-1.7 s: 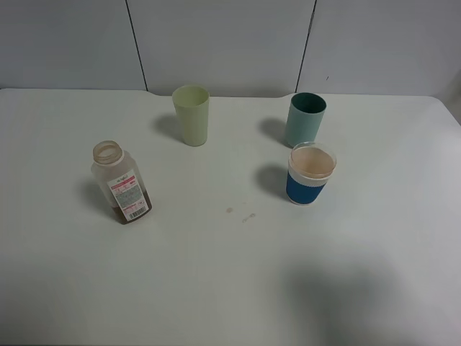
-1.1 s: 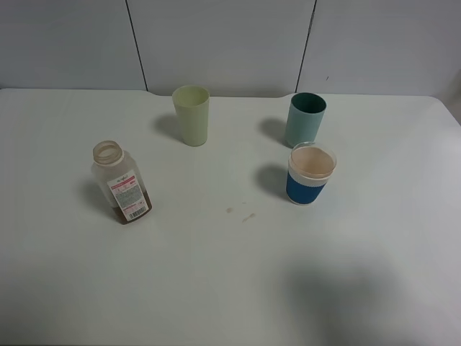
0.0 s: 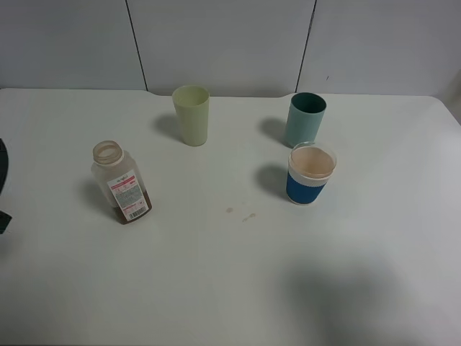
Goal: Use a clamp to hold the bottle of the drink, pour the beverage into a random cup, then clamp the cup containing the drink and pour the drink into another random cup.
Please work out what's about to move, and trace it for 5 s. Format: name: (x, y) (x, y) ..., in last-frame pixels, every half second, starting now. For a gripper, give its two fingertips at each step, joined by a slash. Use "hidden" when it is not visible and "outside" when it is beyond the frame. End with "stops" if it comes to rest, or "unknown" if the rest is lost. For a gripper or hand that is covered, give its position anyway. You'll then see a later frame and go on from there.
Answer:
clear plastic drink bottle: (121, 185) (121, 185) (121, 185) (121, 185) (121, 185) (121, 185) (123, 186) (128, 188) (124, 184) (117, 173) (107, 154)
left gripper: outside outside (111, 230)/(63, 185) (125, 214)/(80, 174) (147, 206)/(98, 167) (156, 203)/(104, 165) (157, 199)/(109, 167) (147, 191)/(116, 174) (143, 185)/(112, 170) (136, 171)/(104, 161) (125, 151)/(94, 142)

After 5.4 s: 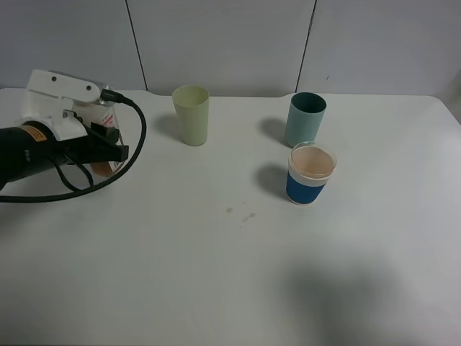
clear plastic drink bottle: (99, 136) (113, 123) (146, 115) (184, 115) (221, 117) (243, 115) (250, 110) (256, 108) (265, 112) (274, 107) (278, 109)
left gripper: (119, 132)/(86, 123) (133, 119)/(101, 101) (167, 118)/(134, 93) (204, 120)/(173, 93) (239, 122)/(210, 95) (260, 122)/(234, 92) (267, 120)/(243, 86) (269, 121)/(250, 84) (271, 128)/(262, 92) (276, 126)/(275, 90) (277, 127)/(284, 94)

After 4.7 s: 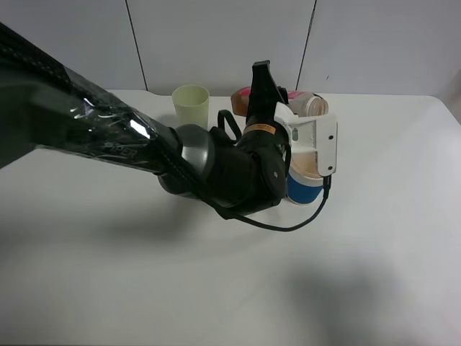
clear plastic drink bottle: (277, 105) (278, 111) (277, 111) (277, 107) (277, 105) (275, 103) (275, 101) (277, 98) (279, 96) (280, 94) (277, 91)
left gripper: (278, 124)/(280, 88) (277, 129)/(285, 97) (274, 128)/(285, 98) (273, 125)/(287, 95) (273, 123)/(288, 93) (272, 121)/(287, 92) (272, 119)/(289, 90) (272, 117)/(291, 88) (273, 115)/(293, 86) (273, 112)/(294, 85) (270, 109)/(291, 81)

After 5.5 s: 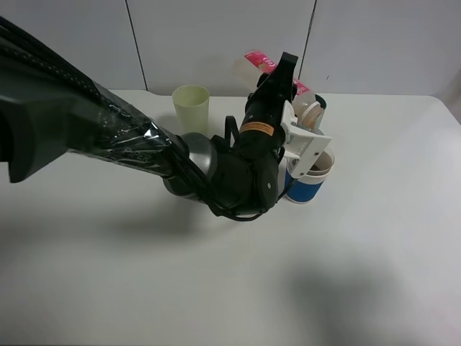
clear plastic drink bottle: (277, 89) (278, 88) (279, 92) (280, 102) (267, 106) (223, 103) (177, 103) (138, 115) (130, 135) (143, 152) (149, 160)
left gripper: (270, 107)/(292, 81) (272, 106)/(296, 80) (273, 109)/(296, 83) (276, 120)/(292, 90) (266, 124)/(272, 90) (236, 121)/(210, 86) (199, 111)/(157, 88) (159, 117)/(120, 100) (149, 139)/(115, 121) (161, 156)/(130, 140) (168, 163)/(137, 147)

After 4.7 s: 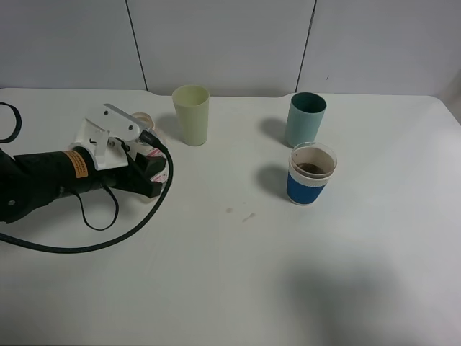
left gripper: (166, 161)/(135, 146) (169, 164)/(138, 149) (173, 168)/(138, 150) (185, 178)/(128, 144) (171, 174)/(112, 142) (126, 147)/(63, 117) (67, 109)/(9, 82) outside outside outside outside

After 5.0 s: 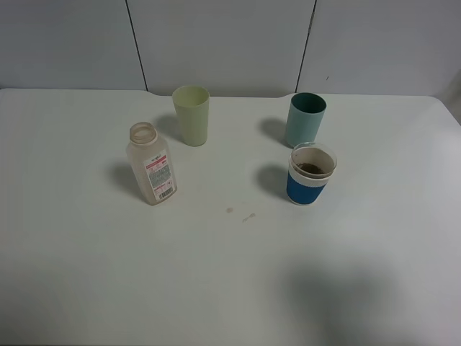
right gripper: outside outside outside outside outside outside outside (359, 140)/(358, 130) (317, 130)/(316, 120) (306, 147)/(305, 138) (300, 159)/(298, 150)

